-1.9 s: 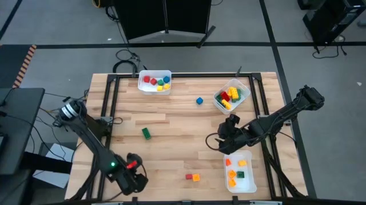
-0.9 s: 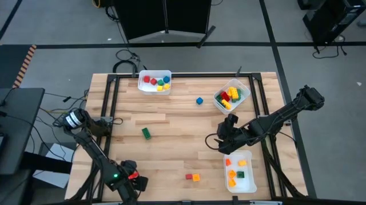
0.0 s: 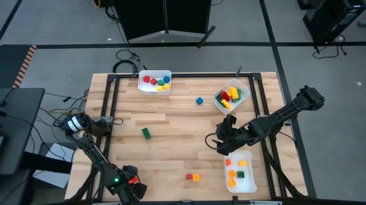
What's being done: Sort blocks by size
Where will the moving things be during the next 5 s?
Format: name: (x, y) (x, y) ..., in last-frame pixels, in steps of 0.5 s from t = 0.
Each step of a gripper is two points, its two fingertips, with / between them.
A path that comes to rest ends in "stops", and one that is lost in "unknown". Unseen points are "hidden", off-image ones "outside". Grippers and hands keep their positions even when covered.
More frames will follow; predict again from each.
orange block: hidden hidden hidden hidden (172, 170) (201, 153) (227, 162) (238, 165) (237, 162) (233, 164) (233, 164)
robot's left gripper: (127, 186)/(137, 191) (127, 187)/(136, 191) (128, 187)/(135, 191) (137, 181)/(143, 185) (173, 169)/(175, 177) (199, 146)/(200, 156) (231, 155)/(230, 165) (240, 159)/(241, 168) (238, 156)/(239, 166) (238, 154)/(239, 167) (223, 149)/(224, 163)
robot's right gripper: (212, 140)/(216, 126) (211, 141)/(215, 127) (211, 141)/(215, 127) (211, 141)/(215, 127) (210, 136)/(215, 122) (217, 127)/(222, 114) stops

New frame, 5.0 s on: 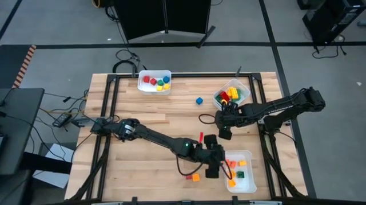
robot's left gripper: (223, 149)/(224, 163) (200, 145)/(201, 158) (168, 131)/(169, 143) (150, 125)/(150, 137) (144, 123)/(144, 135) (144, 123)/(144, 135) (144, 123)/(144, 135) (144, 120)/(145, 132) (143, 114)/(146, 125) stops
robot's right gripper: (219, 127)/(222, 114) (217, 130)/(222, 117) (207, 130)/(214, 118) (199, 112)/(209, 102) (189, 107)/(200, 96) (189, 108)/(201, 99) (190, 103)/(202, 94) (190, 96)/(201, 89) (195, 104)/(204, 95) (196, 105)/(202, 100) (199, 104)/(202, 101)

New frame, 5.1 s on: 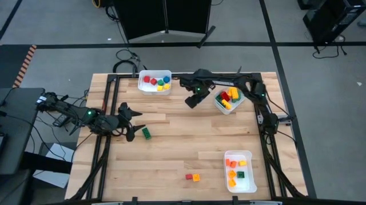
robot's right gripper: (199, 102)/(202, 99) (187, 87)/(191, 85) (162, 77)/(165, 74) (158, 85)/(161, 83) (159, 84)/(162, 81) (161, 88)/(164, 84) (160, 87)/(165, 83) (173, 84)/(178, 79) (181, 99)/(186, 92) (186, 125)/(191, 118) (194, 142)/(200, 135)

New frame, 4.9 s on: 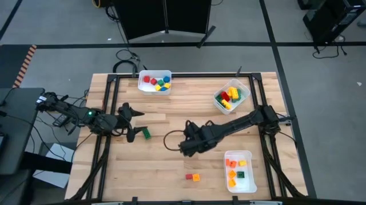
robot's left gripper: (145, 114)/(148, 127) (144, 123)/(143, 137) (151, 121)/(146, 134) (150, 128)/(141, 136) (151, 129)/(142, 136) (150, 130)/(146, 133) (156, 128)/(154, 133) (173, 124)/(173, 129) (199, 112)/(199, 118) (224, 88)/(226, 93) (228, 91)/(229, 96)
robot's right gripper: (193, 139)/(199, 133) (200, 159)/(206, 151) (199, 167)/(205, 161) (196, 164)/(202, 158) (195, 164)/(202, 159) (199, 171)/(205, 164) (201, 177)/(206, 169) (219, 177)/(223, 168) (232, 180)/(236, 171) (233, 175)/(238, 167) (231, 170)/(236, 164)

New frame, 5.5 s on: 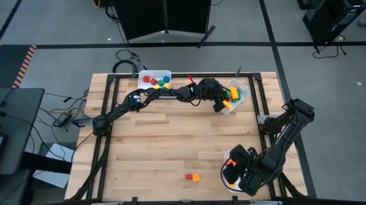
long green brick: (228, 95) (229, 99) (233, 101) stops
robot's left gripper: (227, 92)/(228, 97) (226, 92)/(228, 98) (226, 89)/(228, 98) (225, 85)/(228, 94) (209, 99)/(210, 109) (176, 122)/(176, 133) (158, 133)/(156, 144) (157, 133)/(156, 144) (157, 133)/(156, 144) (161, 133)/(159, 143) (165, 128)/(164, 139)
robot's right gripper: (227, 166)/(233, 160) (225, 164)/(232, 159) (224, 162)/(231, 157) (224, 162)/(231, 157) (222, 167)/(228, 162) (218, 169)/(224, 162) (198, 168)/(200, 160) (187, 181)/(186, 173) (190, 180)/(189, 172) (190, 178)/(190, 174) (196, 164)/(196, 159)

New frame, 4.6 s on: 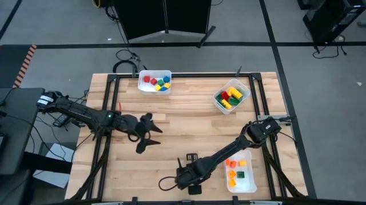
robot's left gripper: (162, 132)/(161, 143) (165, 126)/(164, 137) (165, 125)/(164, 137) (165, 125)/(164, 137) (165, 125)/(165, 136) (155, 114)/(156, 126) (145, 114)/(143, 125) stops
robot's right gripper: (190, 177)/(190, 173) (200, 161)/(200, 157) (226, 157)/(227, 153) (239, 168)/(241, 165) (237, 170)/(241, 164) (237, 171)/(241, 163) (236, 172)/(241, 164) (239, 175)/(245, 166) (238, 173)/(246, 165) (238, 174)/(246, 165) (223, 162)/(228, 153)

